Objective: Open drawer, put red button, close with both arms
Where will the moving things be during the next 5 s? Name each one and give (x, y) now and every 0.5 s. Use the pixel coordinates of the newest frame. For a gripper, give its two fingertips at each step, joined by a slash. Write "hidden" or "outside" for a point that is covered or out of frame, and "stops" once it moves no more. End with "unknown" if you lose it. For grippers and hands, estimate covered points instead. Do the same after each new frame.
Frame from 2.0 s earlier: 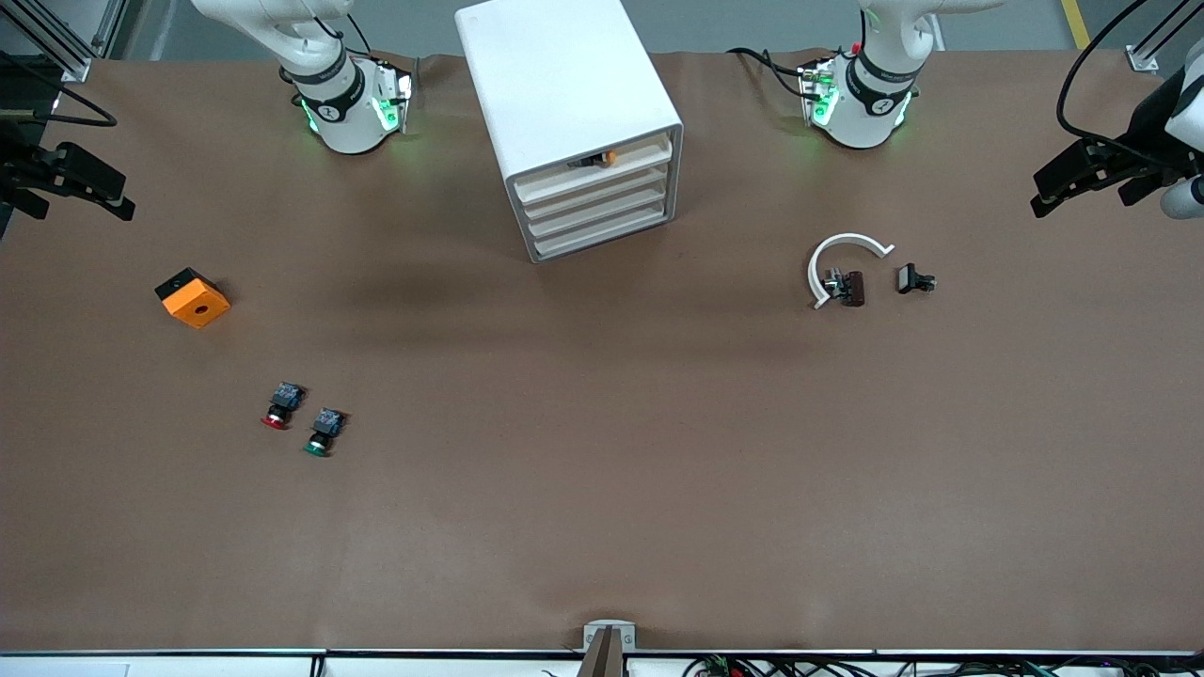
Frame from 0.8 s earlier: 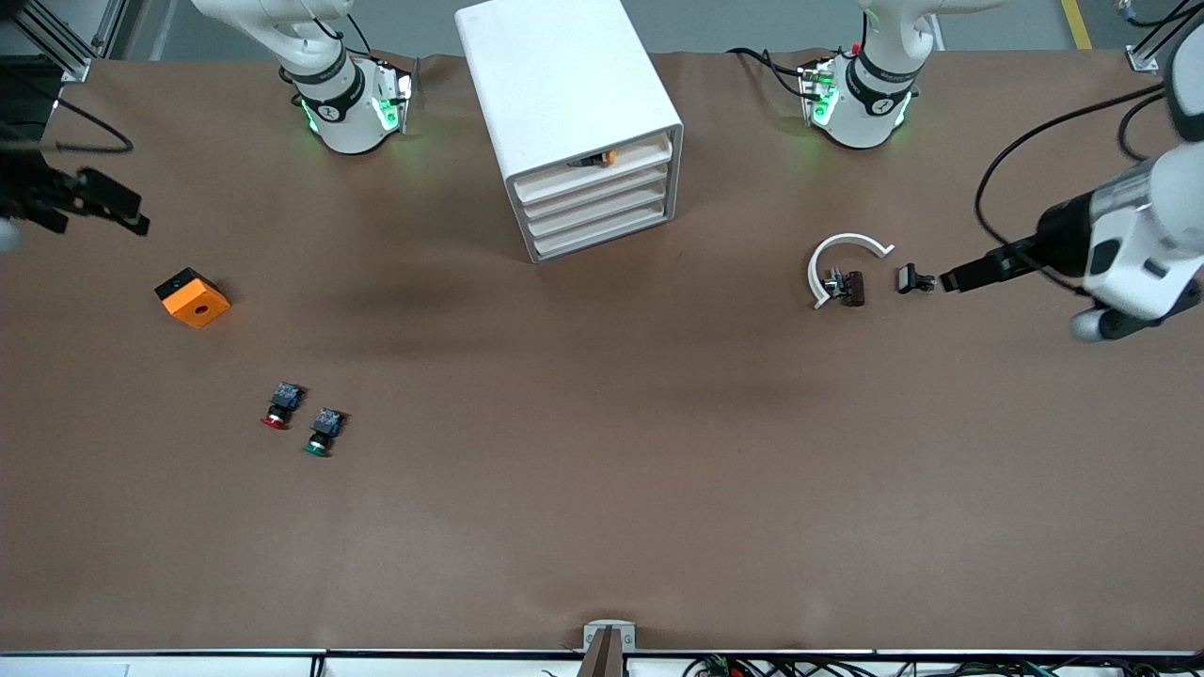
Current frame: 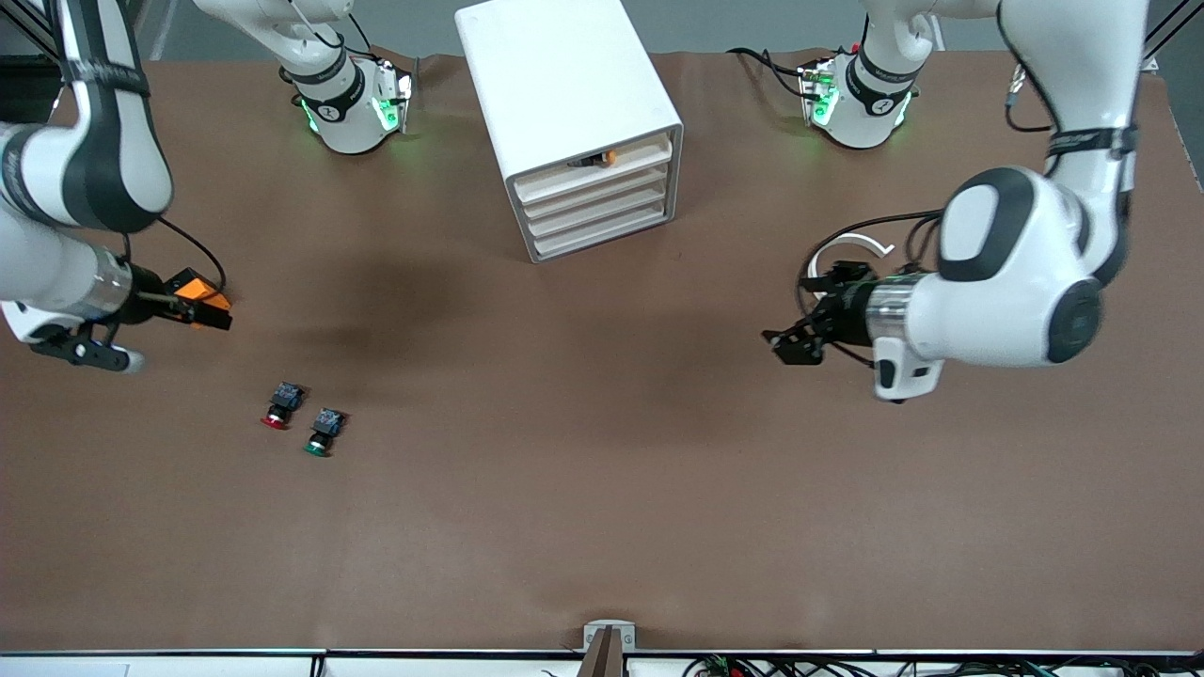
red push button: (282, 404) (282, 404) (282, 404) (282, 404) (282, 404) (282, 404) (282, 404) (281, 407) (276, 402) (282, 380) (313, 362)
white cabinet drawer: (595, 190) (595, 190) (595, 190) (595, 190) (595, 190) (595, 190) (595, 190) (595, 190) (596, 193) (600, 204) (603, 213)
robot's left gripper: (766, 336)/(800, 287) (679, 349)/(692, 293) (618, 308)/(624, 255) (601, 255)/(610, 206) (602, 234)/(614, 188) (599, 231)/(611, 187) (597, 213)/(608, 178) (600, 196)/(604, 186) (601, 198)/(605, 189) (616, 227)/(619, 217) (621, 251)/(625, 239)
robot's right gripper: (169, 309)/(224, 322) (214, 355)/(263, 367) (244, 368)/(289, 381) (254, 387)/(297, 400) (260, 387)/(302, 401) (274, 392)/(298, 400) (276, 395)/(295, 401) (275, 398)/(293, 404) (273, 391)/(292, 397) (246, 353)/(270, 357) (295, 349)/(324, 347)

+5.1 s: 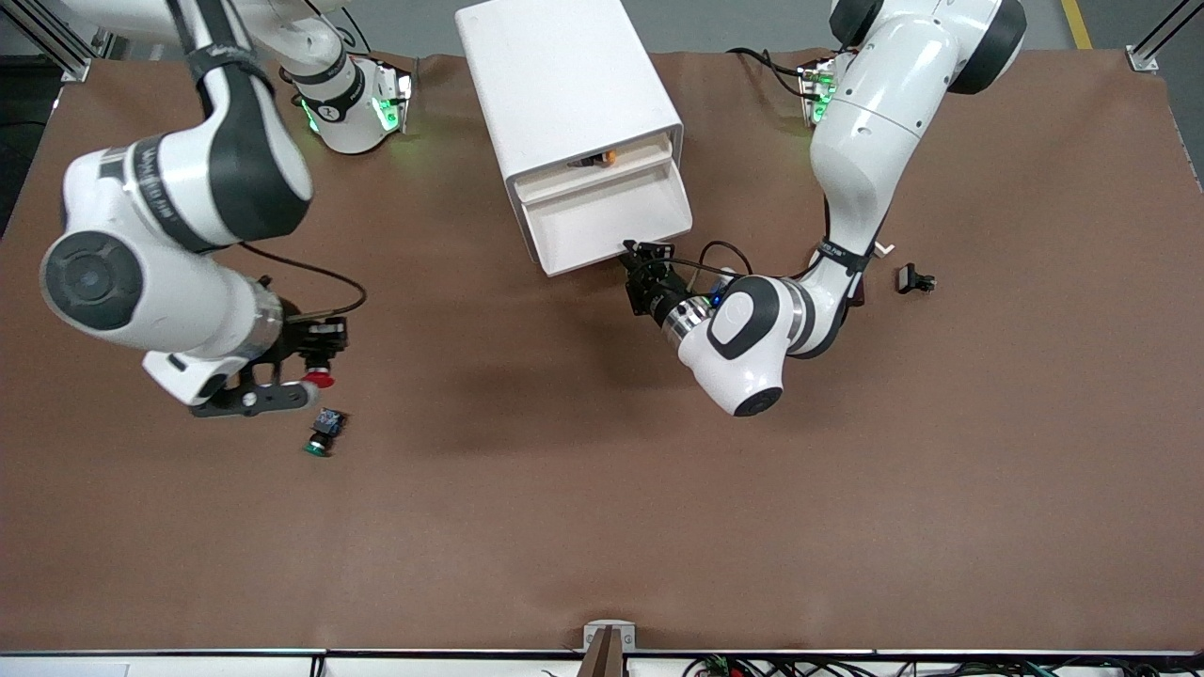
red push button: (318, 359) hidden (551, 256) (581, 251) (600, 241) (607, 233) stops
robot's left gripper: (622, 255)/(626, 242) (620, 278)/(628, 251) (659, 332)/(676, 276) (755, 347)/(783, 288) (845, 354)/(886, 298) (917, 317)/(968, 265) (994, 276)/(1060, 240) (1029, 229)/(1100, 205) (1041, 222)/(1114, 200) stops
robot's right gripper: (311, 345)/(340, 342) (410, 314)/(438, 305) (523, 260)/(547, 244) (568, 266)/(580, 244) (584, 254)/(587, 231) (595, 248)/(593, 225) (598, 244)/(596, 223) (597, 240)/(594, 219) (597, 240)/(595, 219) (603, 243)/(601, 219) (604, 255)/(602, 207)

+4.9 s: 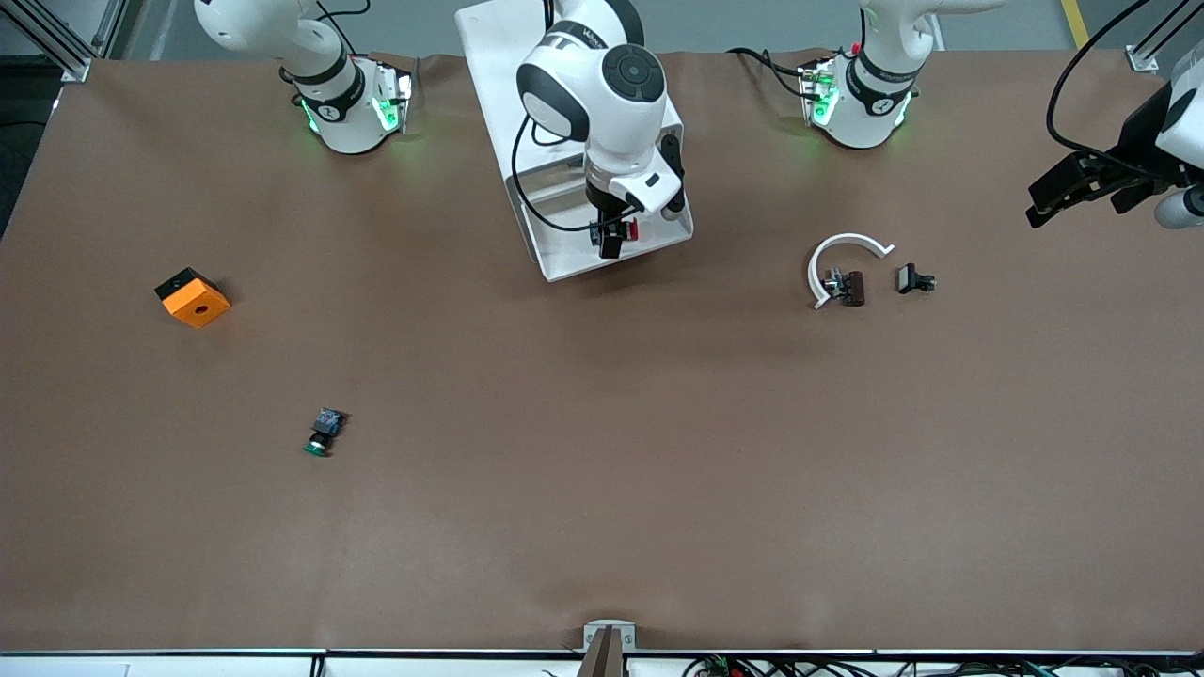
robot's left gripper: (1033, 222)/(1111, 208) (1034, 223)/(1112, 209) (1029, 220)/(1109, 209) (1023, 217)/(1105, 213) (1014, 217)/(1097, 213) (1010, 218)/(1092, 212) (1010, 218)/(1092, 211) (1010, 217)/(1092, 211) (1010, 217)/(1091, 211) (1018, 217)/(1100, 209) (970, 233)/(1048, 227)
robot's right gripper: (604, 253)/(602, 206) (588, 265)/(590, 212) (499, 267)/(517, 206) (324, 263)/(361, 199) (229, 284)/(276, 228) (131, 293)/(188, 243) (76, 280)/(152, 250) (53, 257)/(137, 252) (28, 219)/(113, 220) (37, 212)/(119, 211) (36, 213)/(118, 212)

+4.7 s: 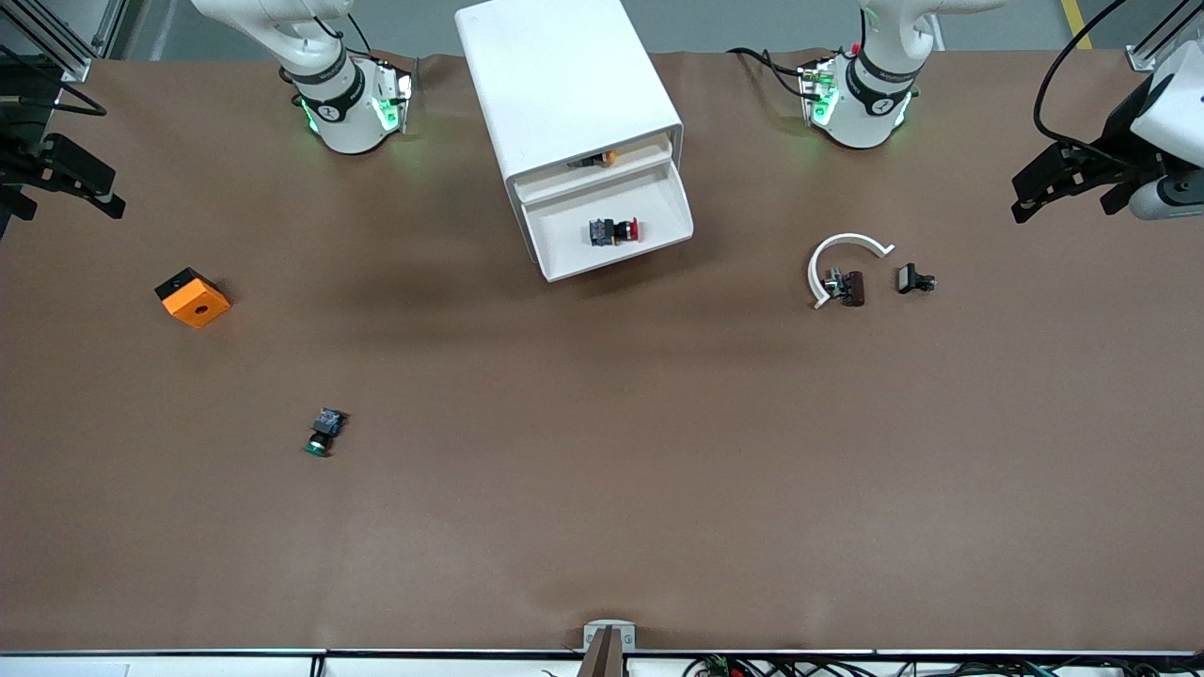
red push button: (613, 231) (613, 231) (613, 231) (613, 231) (613, 231) (612, 227) (607, 212) (601, 198) hidden hidden hidden
white cabinet drawer: (606, 218) (606, 218) (606, 218) (606, 218) (606, 218) (605, 215) (602, 207) (599, 199) (595, 191) stops
robot's left gripper: (1018, 217)/(1100, 209) (889, 268)/(962, 263) (715, 326)/(773, 319) (641, 314)/(691, 300) (618, 289)/(666, 273) (606, 270)/(655, 256) (596, 252)/(645, 241) (589, 238)/(638, 229) (581, 221)/(629, 214) (577, 212)/(625, 207) (585, 245)/(636, 237)

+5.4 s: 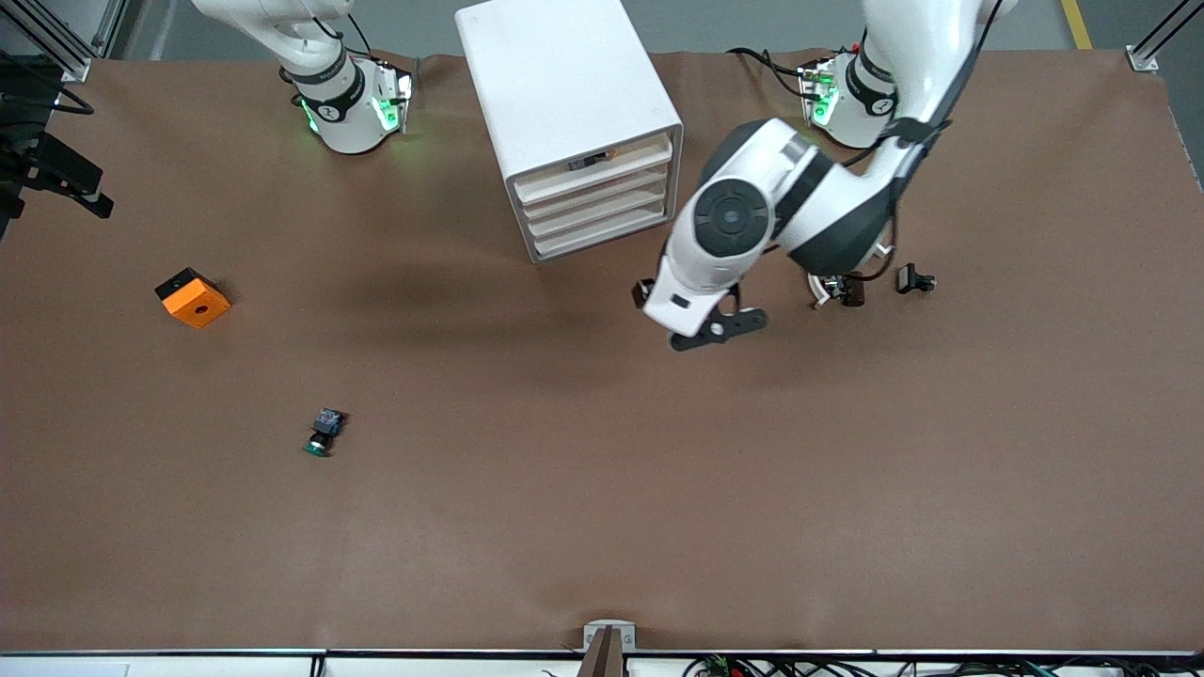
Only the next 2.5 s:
robot's left gripper: (654, 301)/(710, 284) (783, 360)/(844, 334) (925, 351)/(998, 329) (1024, 284)/(1107, 271) (1054, 227)/(1137, 214) (1050, 198)/(1130, 185)

